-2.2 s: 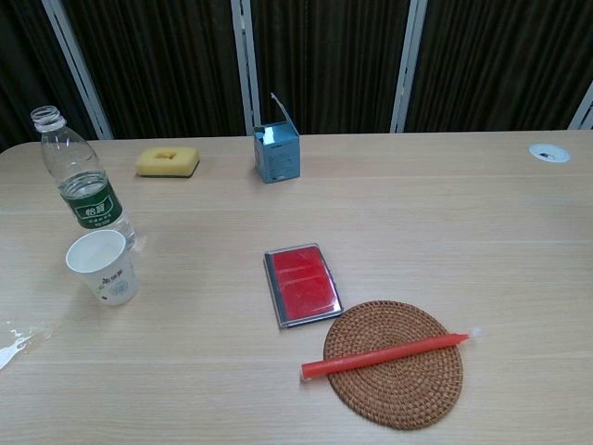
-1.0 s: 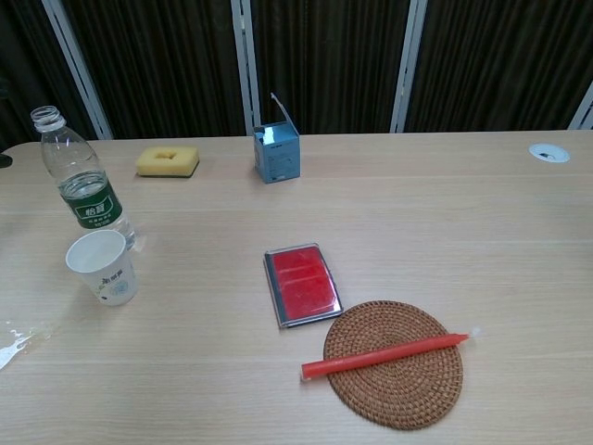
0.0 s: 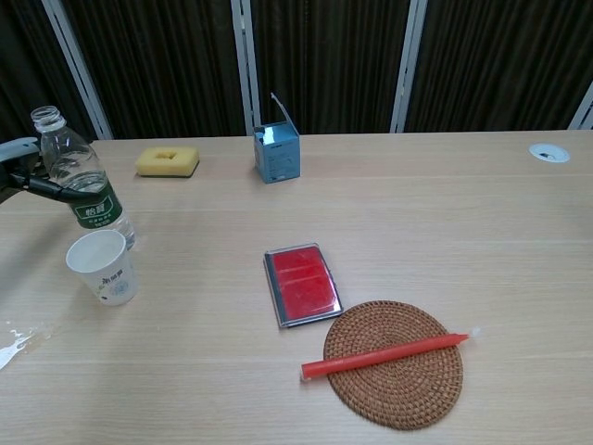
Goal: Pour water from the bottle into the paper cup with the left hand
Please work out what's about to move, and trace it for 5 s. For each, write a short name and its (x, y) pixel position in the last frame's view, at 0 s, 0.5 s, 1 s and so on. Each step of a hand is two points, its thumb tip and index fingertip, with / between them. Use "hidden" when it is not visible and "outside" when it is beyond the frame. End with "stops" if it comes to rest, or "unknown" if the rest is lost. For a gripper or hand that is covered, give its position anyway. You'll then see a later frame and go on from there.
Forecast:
clear water bottle with green label: (87, 185) (89, 185) (93, 175) (75, 148) (7, 145) (4, 184) (25, 201) (40, 208) (43, 212) stops
left robot hand: (102, 197)/(82, 141) (118, 200)/(108, 152) (122, 187)/(123, 169) (105, 161)/(107, 144) (24, 163)/(34, 145) (4, 226)/(17, 192) (28, 237)/(44, 180) (40, 238)/(69, 186) (39, 239)/(71, 189) (31, 240)/(67, 191) (30, 237)/(68, 188)

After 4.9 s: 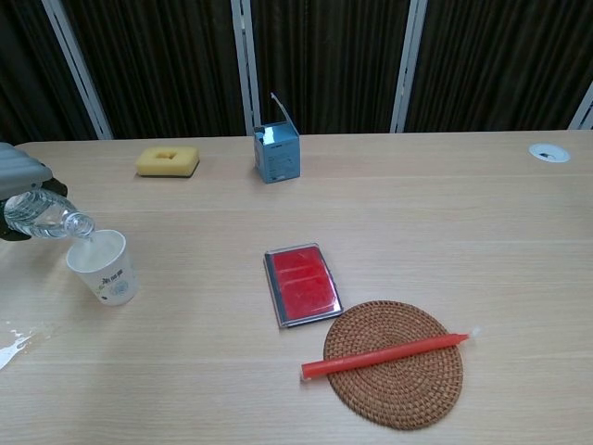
clear water bottle with green label: (39, 213) (37, 210) (31, 204) (30, 200) (35, 199) (39, 189) (55, 159) (89, 125) (115, 151) (126, 168) (132, 179)
left robot hand: (31, 237)/(68, 188) (30, 234)/(67, 184) (25, 228)/(63, 179) (25, 225)/(62, 174) (32, 226)/(65, 174) (44, 220)/(66, 164) (75, 187)/(84, 141) (120, 145)/(122, 123) (145, 165)/(144, 147) (154, 181)/(154, 163) (158, 192)/(159, 173)

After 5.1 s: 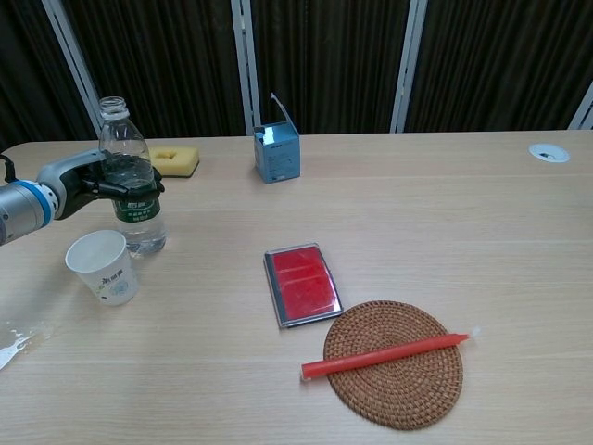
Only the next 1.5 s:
left robot hand: (159, 194)/(160, 175) (158, 205)/(160, 173) (137, 195)/(134, 140) (76, 167)/(77, 93)

